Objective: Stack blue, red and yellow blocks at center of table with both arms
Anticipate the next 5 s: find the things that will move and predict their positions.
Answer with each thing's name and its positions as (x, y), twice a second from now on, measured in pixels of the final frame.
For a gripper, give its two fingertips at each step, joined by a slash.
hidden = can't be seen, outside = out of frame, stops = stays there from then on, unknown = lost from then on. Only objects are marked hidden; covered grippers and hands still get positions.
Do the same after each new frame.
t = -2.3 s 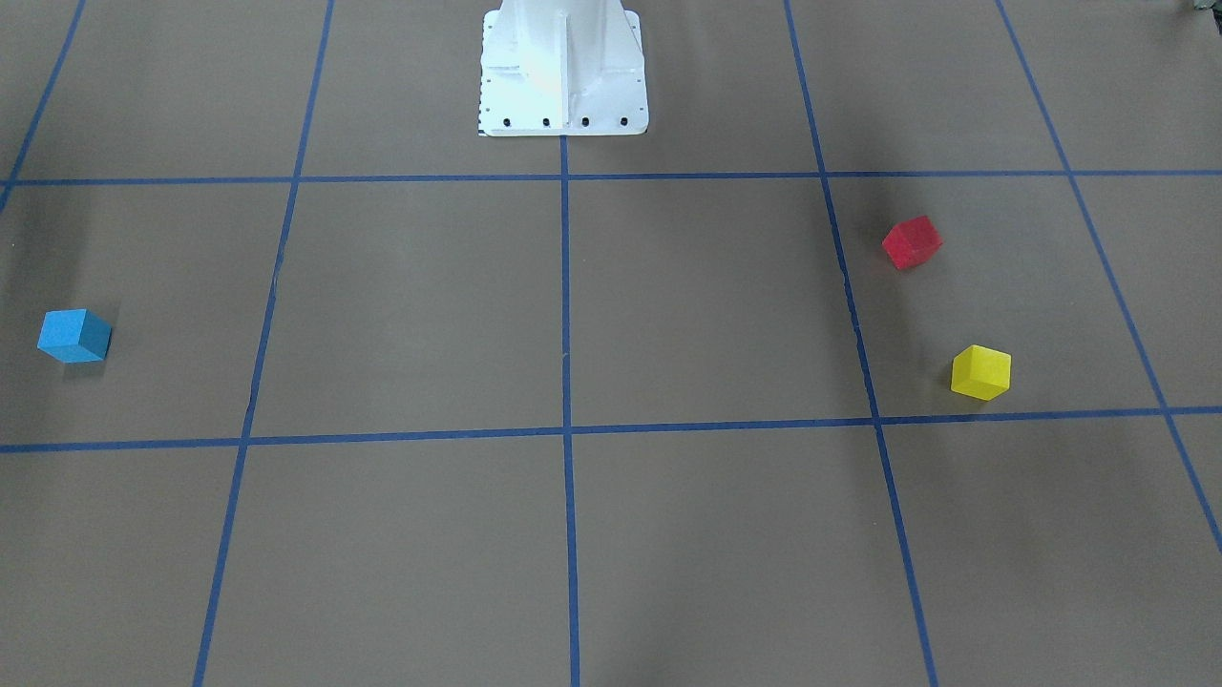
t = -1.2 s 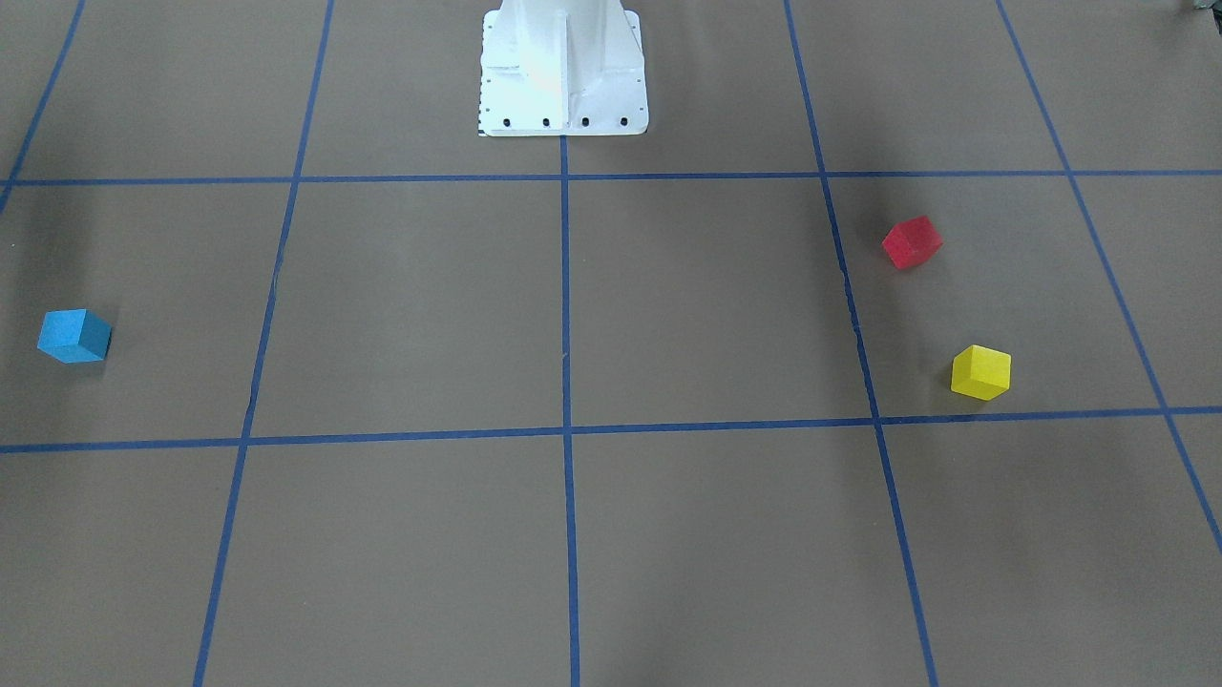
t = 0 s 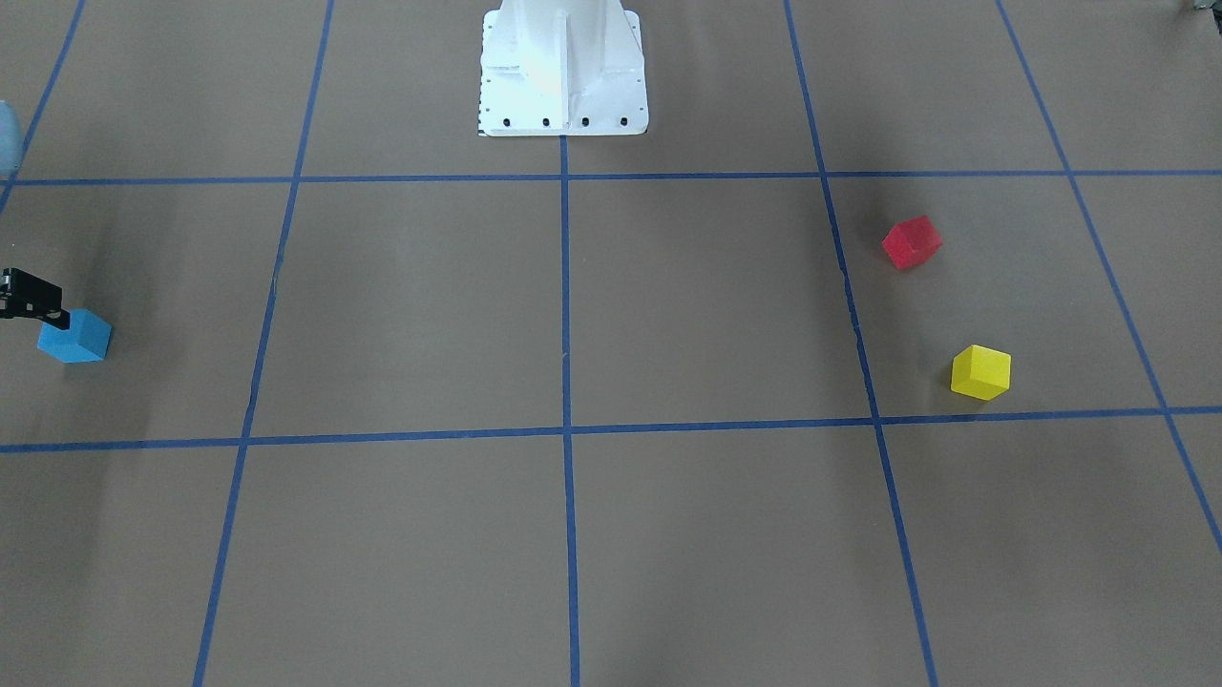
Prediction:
blue block: (74, 336) (74, 336) (74, 336) (74, 336) (102, 333) (153, 328) (239, 319) (385, 319) (513, 323) (552, 333) (560, 336)
robot's right gripper: (64, 324)/outside (76, 326)/(1, 339) (93, 324)/(20, 338) (105, 324)/(33, 337) (99, 334)/(51, 343) (89, 339)/(45, 348) (258, 313)/(211, 320) (469, 291)/(426, 293) (553, 319)/(514, 320) (564, 335)/(526, 337) (579, 337)/(541, 338)

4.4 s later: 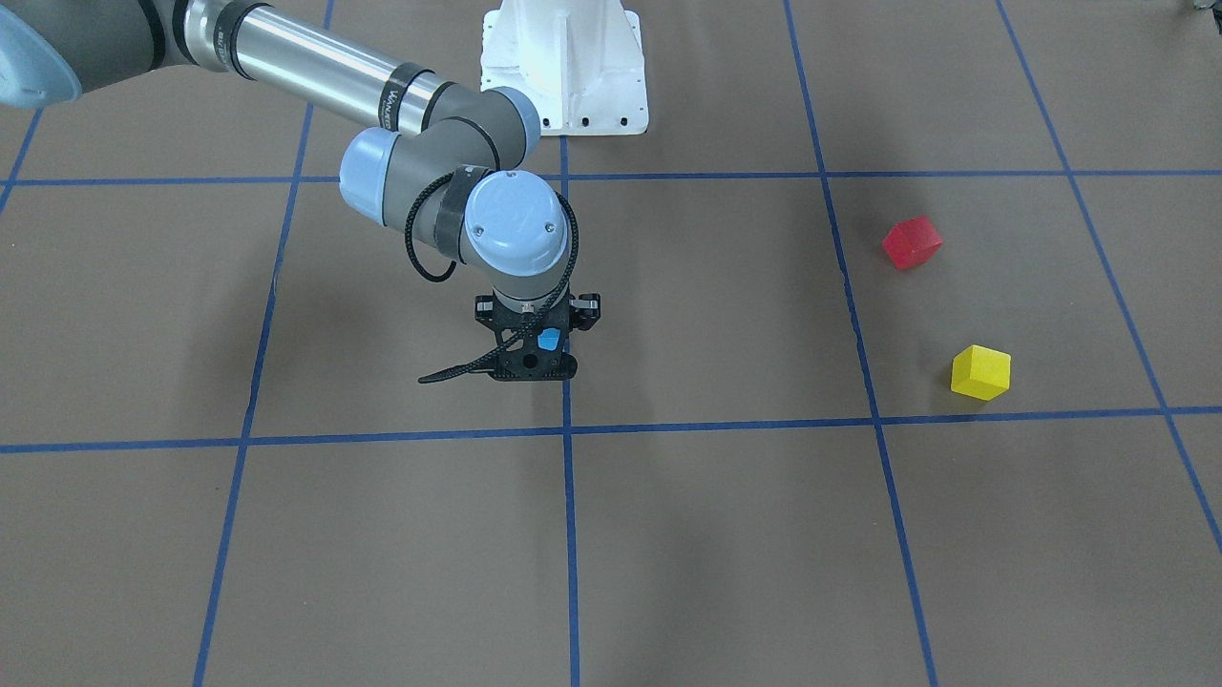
red block: (911, 242) (911, 242) (911, 242) (911, 242) (911, 242) (911, 242) (911, 242) (911, 242) (911, 242) (896, 232) (859, 228)
robot's left gripper: outside outside outside outside (1169, 209)/(1098, 213) (1037, 220)/(978, 233) (971, 220)/(917, 235) (953, 236)/(899, 251) (945, 250)/(894, 265) (929, 253)/(897, 262) (887, 239)/(852, 245)
robot's right gripper: (563, 333)/(525, 334) (575, 336)/(538, 338) (595, 338)/(547, 339) (611, 329)/(538, 332) (450, 333)/(367, 342) (283, 337)/(195, 354) (248, 337)/(160, 354) stops

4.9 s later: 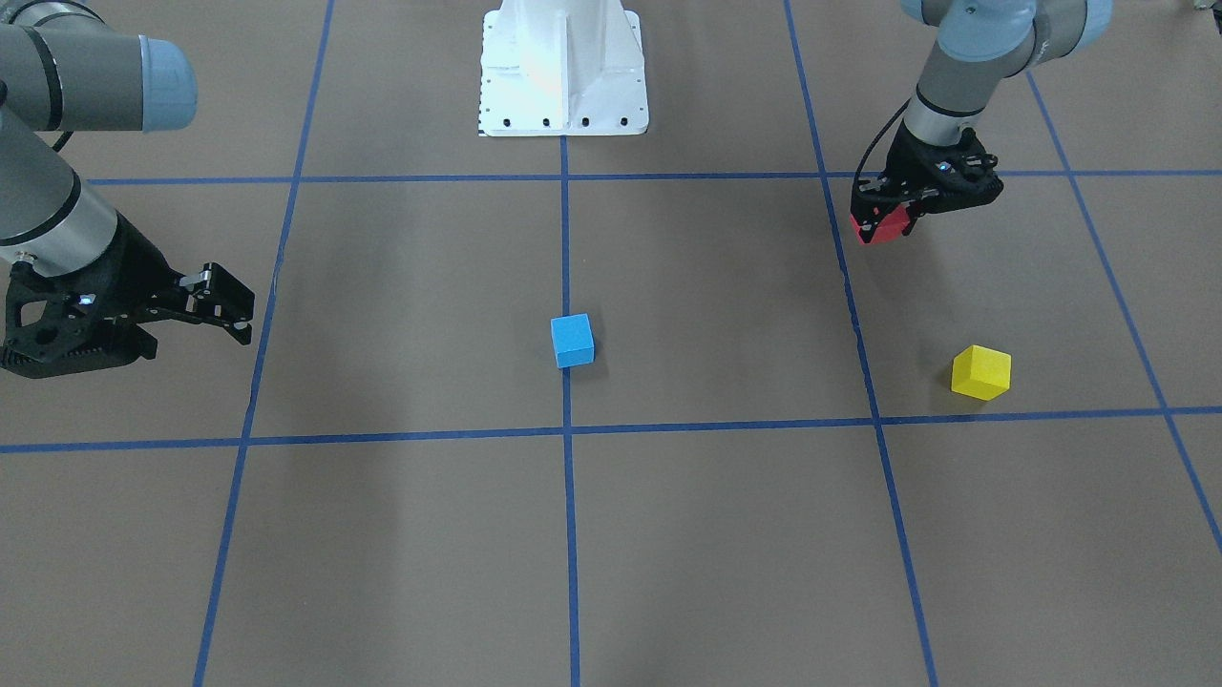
red block: (880, 221) (747, 265) (613, 309) (588, 318) (580, 322) stops
robot's left gripper: (902, 236)/(868, 242) (775, 270)/(735, 273) (626, 328)/(582, 331) (597, 352)/(553, 354) (594, 347)/(551, 349) (595, 345)/(554, 348) (597, 344)/(555, 347) (605, 330)/(535, 337) (659, 319)/(580, 323) (955, 331)/(869, 319) (1061, 347)/(983, 327)
robot's right gripper: (246, 338)/(158, 352) (204, 346)/(114, 359) (31, 364)/outside outside outside outside outside outside outside outside outside

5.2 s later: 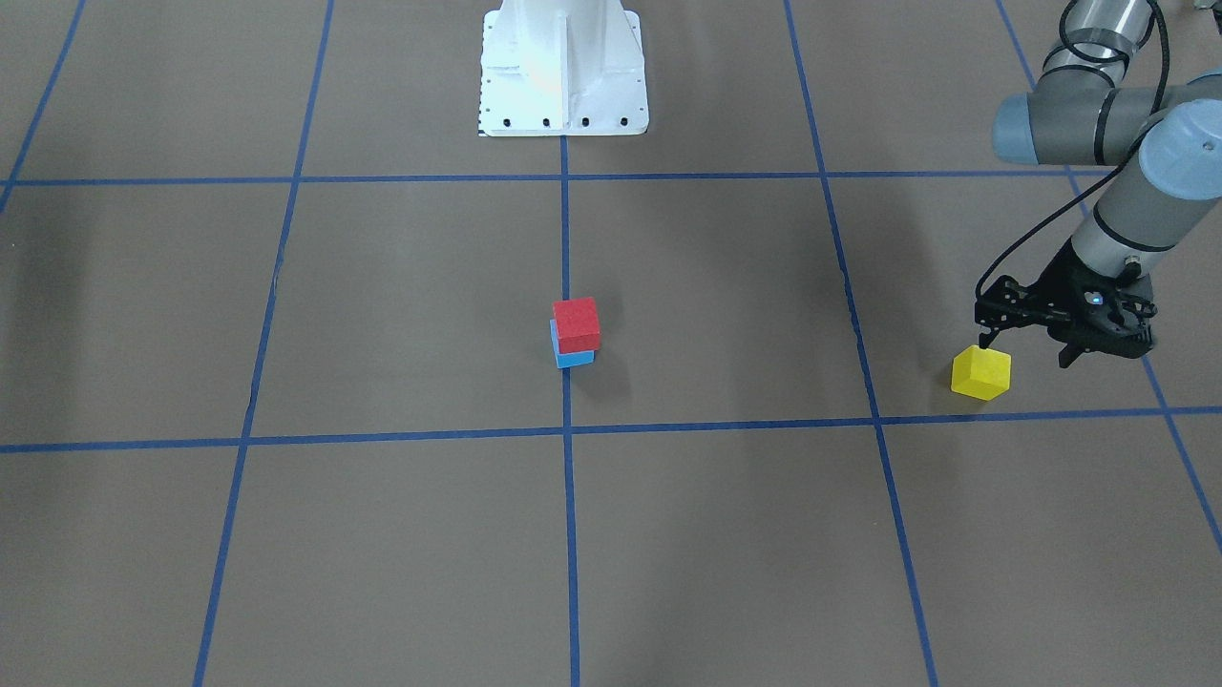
yellow block: (981, 372) (981, 372) (981, 372) (981, 372) (955, 360) (905, 339) (788, 325) (638, 315) (592, 308) (579, 305) (577, 304)
robot's left gripper: (1062, 363)/(987, 345) (1043, 376)/(973, 363) (1015, 373)/(948, 360) (1009, 380)/(944, 368) (985, 376)/(946, 368) (937, 346)/(892, 341) (787, 296)/(739, 299) (644, 308)/(599, 315) (611, 316)/(567, 324) (598, 307)/(556, 314) (595, 305)/(552, 312)

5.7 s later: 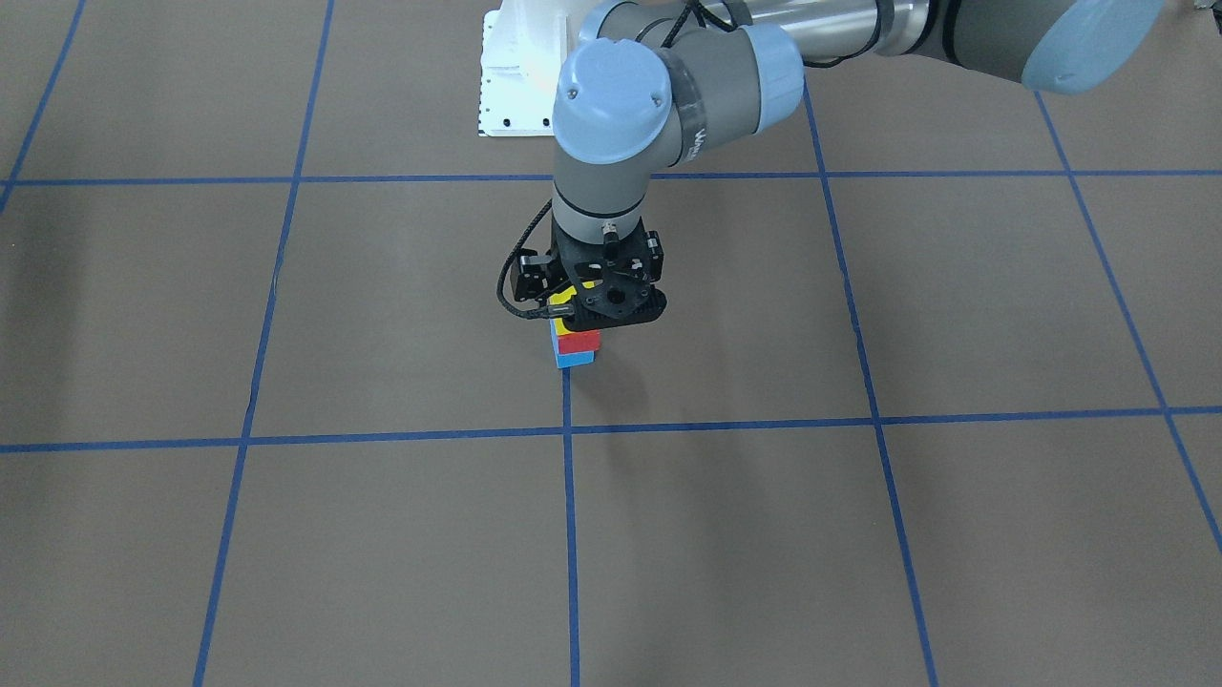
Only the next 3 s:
robot's left gripper: (621, 297)/(544, 307) (816, 256)/(733, 254) (1165, 260)/(1069, 249) outside outside stops

